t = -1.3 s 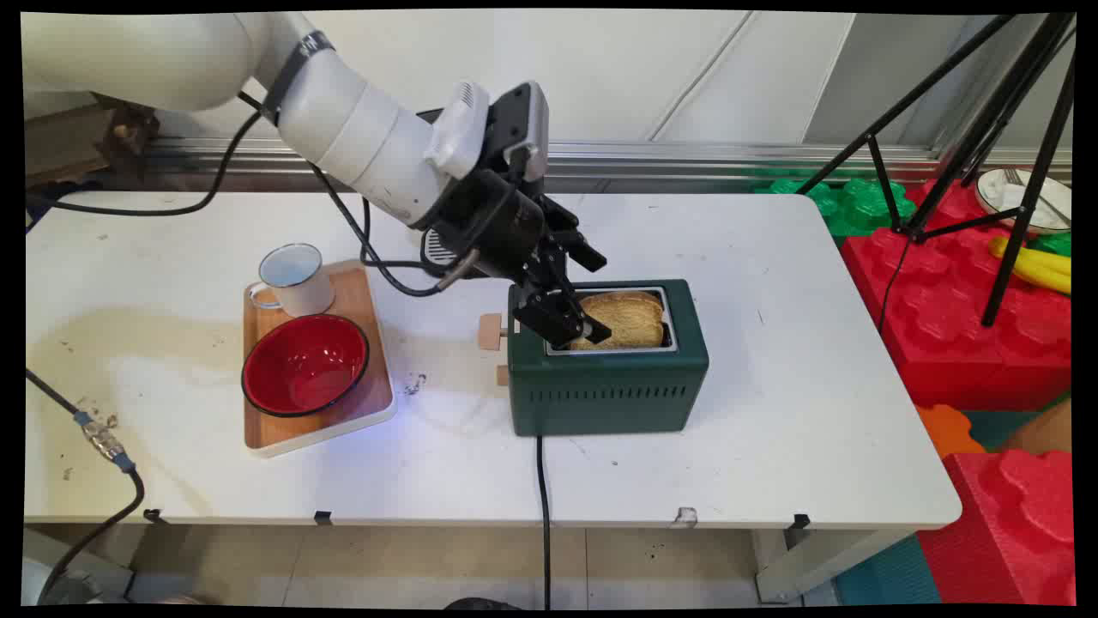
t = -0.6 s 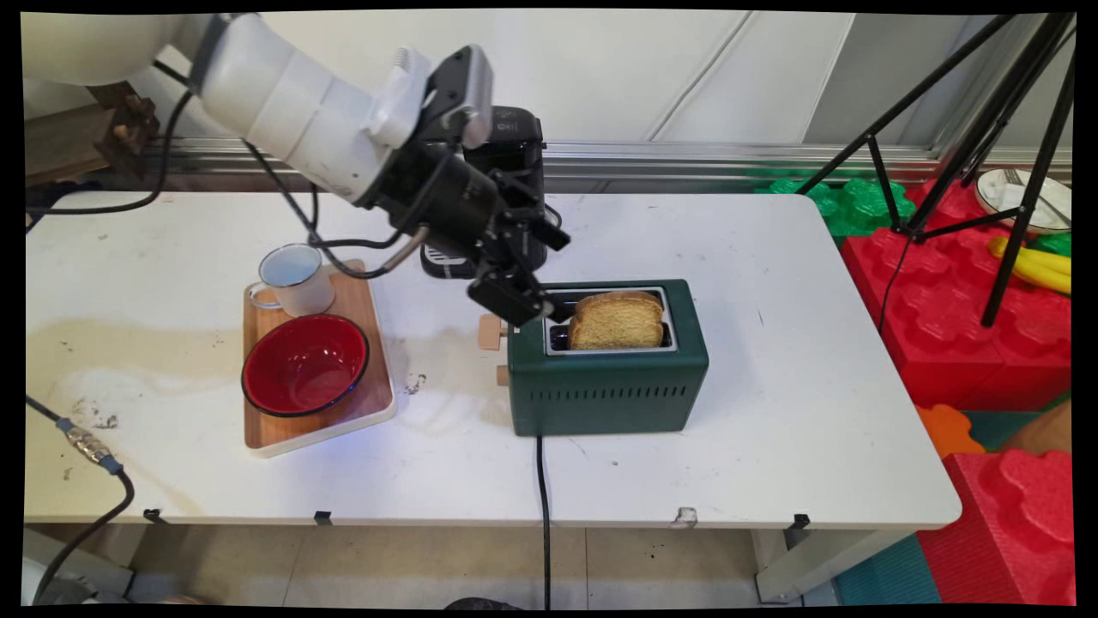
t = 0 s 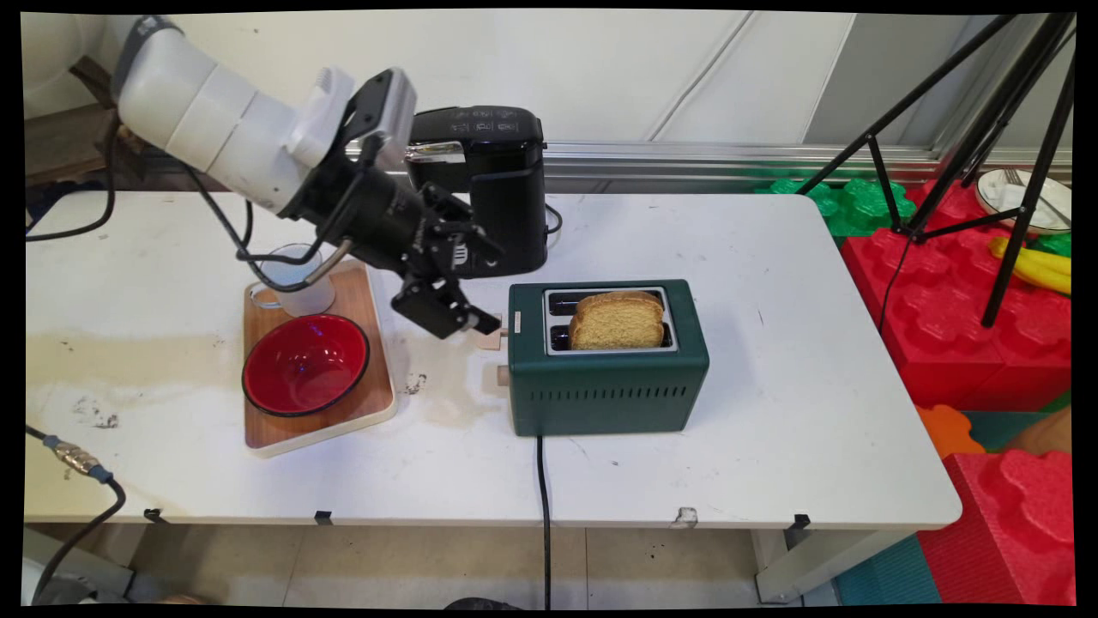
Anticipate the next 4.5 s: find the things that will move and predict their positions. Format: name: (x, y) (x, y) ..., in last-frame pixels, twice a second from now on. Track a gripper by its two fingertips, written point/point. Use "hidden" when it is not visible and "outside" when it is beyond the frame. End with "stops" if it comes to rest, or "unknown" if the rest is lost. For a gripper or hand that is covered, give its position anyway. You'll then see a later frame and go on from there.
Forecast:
beige toaster lever: (491, 331) (491, 331) (491, 331) (491, 331) (491, 331) (491, 331) (491, 335) (491, 344) (491, 353) (492, 357)
black robot gripper: (496, 326)/(498, 256) (480, 318)/(481, 271) (468, 305)/(471, 287) (465, 306)/(469, 297) (470, 315)/(474, 306) (479, 322)/(483, 314) (488, 329)/(492, 321) (493, 338)/(496, 330) (495, 348)/(498, 340) (496, 354)/(499, 345)

